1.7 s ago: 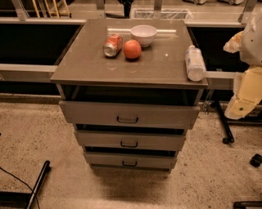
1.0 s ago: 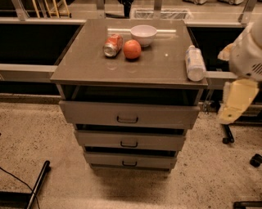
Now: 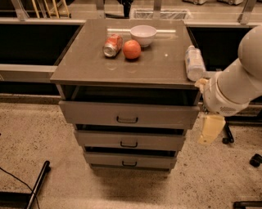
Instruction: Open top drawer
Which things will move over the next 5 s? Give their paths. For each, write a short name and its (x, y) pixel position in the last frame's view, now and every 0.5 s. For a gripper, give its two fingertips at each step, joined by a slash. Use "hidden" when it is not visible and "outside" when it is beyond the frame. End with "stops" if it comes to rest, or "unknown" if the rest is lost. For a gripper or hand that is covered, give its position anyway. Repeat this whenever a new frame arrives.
grey drawer with black handle: (129, 107) (129, 107) (129, 107) (129, 107) (129, 107) (129, 108) (129, 110) (129, 111) stops
robot gripper with yellow fingers: (196, 84)/(203, 142) (187, 93)/(184, 142) (181, 96)/(170, 137) (174, 97)/(162, 130) (164, 102)/(158, 121) (167, 105)/(163, 120) (172, 107)/(168, 125) (174, 109)/(172, 137) (177, 103)/(175, 146) (171, 107)/(173, 145) (169, 111)/(173, 141)

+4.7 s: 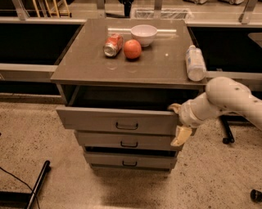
grey drawer with black handle: (129, 111) (128, 114) (128, 117) (127, 118) (127, 118) (127, 118) (127, 118) (127, 118) (127, 119) (127, 121) (127, 123)
robot gripper with yellow fingers: (169, 108)/(173, 144) (170, 113)/(173, 139) (171, 119)/(174, 134) (172, 118)/(175, 133) (172, 106)/(180, 139) (171, 103)/(183, 148) (167, 118)/(186, 162) (165, 121)/(185, 163) (164, 124)/(180, 158) (165, 127)/(175, 154) (166, 129)/(177, 156)

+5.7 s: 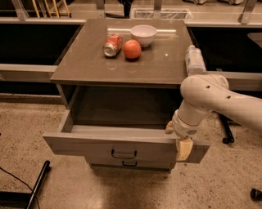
robot gripper with yellow fingers: (167, 131)/(180, 160) (166, 119)/(186, 153) (166, 107)/(192, 147) (168, 110)/(185, 132) (170, 118)/(177, 127) (169, 121)/(174, 129) (165, 114)/(176, 139) (166, 108)/(180, 143) (169, 115)/(178, 138) (170, 124)/(176, 136) (169, 138)/(172, 140)

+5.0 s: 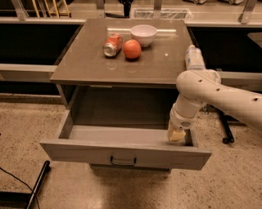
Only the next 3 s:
grey drawer with black handle: (126, 129) (126, 129) (126, 129) (125, 134) (125, 140) stops
robot gripper with yellow fingers: (169, 138)/(172, 140) (168, 142)/(172, 145) (168, 144)/(172, 147) (166, 129)/(176, 154) (166, 122)/(179, 162) (169, 115)/(185, 157) (177, 105)/(198, 151)

